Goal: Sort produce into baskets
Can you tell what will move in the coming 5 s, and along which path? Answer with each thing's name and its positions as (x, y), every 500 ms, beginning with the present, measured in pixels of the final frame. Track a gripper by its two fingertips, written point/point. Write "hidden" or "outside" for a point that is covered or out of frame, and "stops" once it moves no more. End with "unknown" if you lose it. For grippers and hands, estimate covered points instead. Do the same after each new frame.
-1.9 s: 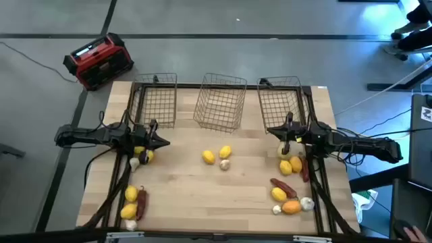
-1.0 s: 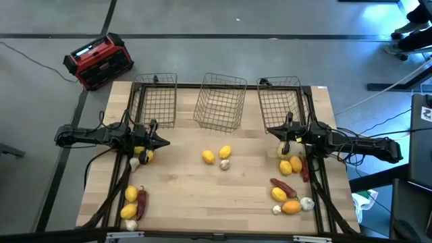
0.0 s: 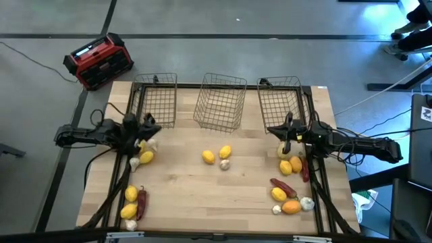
robot's left gripper: (161, 126)/(160, 127) (172, 122)/(172, 122) (201, 124)/(201, 124) (219, 127)/(219, 129) (225, 128)/(225, 138) (227, 142)/(228, 152) (229, 158)/(230, 167) (230, 159)/(231, 167) (230, 163)/(230, 169) (230, 165)/(231, 166) (232, 163)/(233, 165)

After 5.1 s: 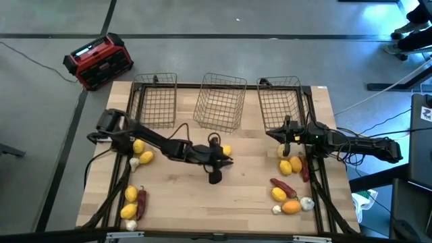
round white garlic bulb: hidden (218, 140) (186, 110) hidden hidden hidden hidden hidden hidden (162, 101) (162, 101)
robot's left gripper: (233, 160)/(233, 162) (221, 133)/(222, 136) (188, 105)/(190, 107) (165, 102)/(168, 104) (160, 104)/(163, 105) (161, 107)/(163, 108) (160, 110)/(163, 111) (158, 109)/(165, 112) (176, 107)/(181, 111) (183, 135)/(187, 139) (173, 152)/(178, 156)

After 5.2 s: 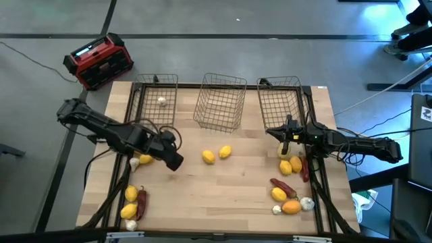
pointed white garlic bulb: hidden hidden hidden hidden hidden hidden hidden hidden (186, 144) (180, 126) hidden
robot's left gripper: (170, 156)/(176, 159) (156, 153)/(163, 156) (151, 151)/(158, 153) (154, 150)/(159, 151) (152, 147)/(158, 148) (151, 144)/(157, 144) (152, 143)/(156, 144) (159, 148)/(160, 148) (177, 155)/(178, 156) (184, 134)/(185, 135) (168, 104)/(170, 105)

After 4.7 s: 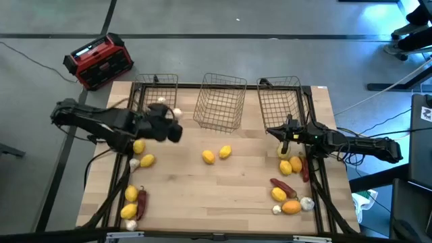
robot's left gripper: (176, 120)/(177, 121) (164, 96)/(166, 96) (159, 93)/(161, 94) (158, 102)/(159, 103) (159, 110)/(161, 111) (159, 112)/(160, 112) (161, 111)/(163, 111) (158, 111)/(159, 111) (156, 115)/(158, 115) (156, 114)/(159, 115) (157, 108)/(162, 110)

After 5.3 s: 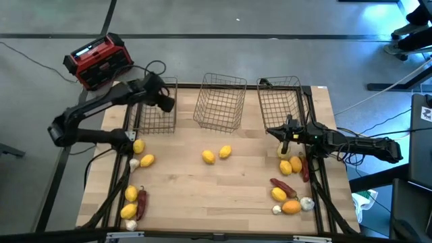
robot's left gripper: (162, 100)/(166, 102) (187, 122)/(189, 127) (202, 149)/(204, 154) (217, 163)/(217, 169) (220, 156)/(221, 163) (215, 148)/(218, 159) (213, 153)/(215, 165) (214, 159)/(216, 171) (217, 158)/(219, 170) (213, 155)/(215, 167) (207, 158)/(209, 170)
robot's right gripper: (267, 130)/(267, 130) (267, 128)/(267, 128) (267, 130)/(267, 130) (267, 130)/(267, 130) (267, 130)/(267, 130) (267, 130)/(267, 130) (267, 130)/(267, 130) (267, 131)/(267, 130) (267, 140)/(267, 139) (251, 147)/(251, 147) (232, 155)/(232, 153)

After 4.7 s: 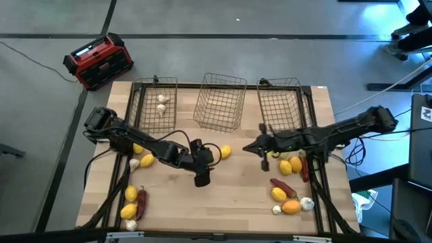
yellow lemon: (225, 152) (225, 152) (225, 152) (225, 152) hidden hidden (225, 136) (225, 110) (220, 98) (215, 99) hidden
robot's left gripper: (211, 157)/(214, 169) (206, 157)/(208, 169) (199, 153)/(201, 165) (194, 155)/(198, 166) stops
robot's right gripper: (242, 150)/(242, 149) (230, 159)/(229, 153) (228, 163)/(226, 147) (226, 162)/(222, 147) (227, 161)/(223, 148) (224, 157)/(223, 149) (225, 140)/(225, 130) (225, 111)/(228, 102) (218, 99)/(221, 91) (217, 105)/(219, 97) (217, 114)/(219, 107)

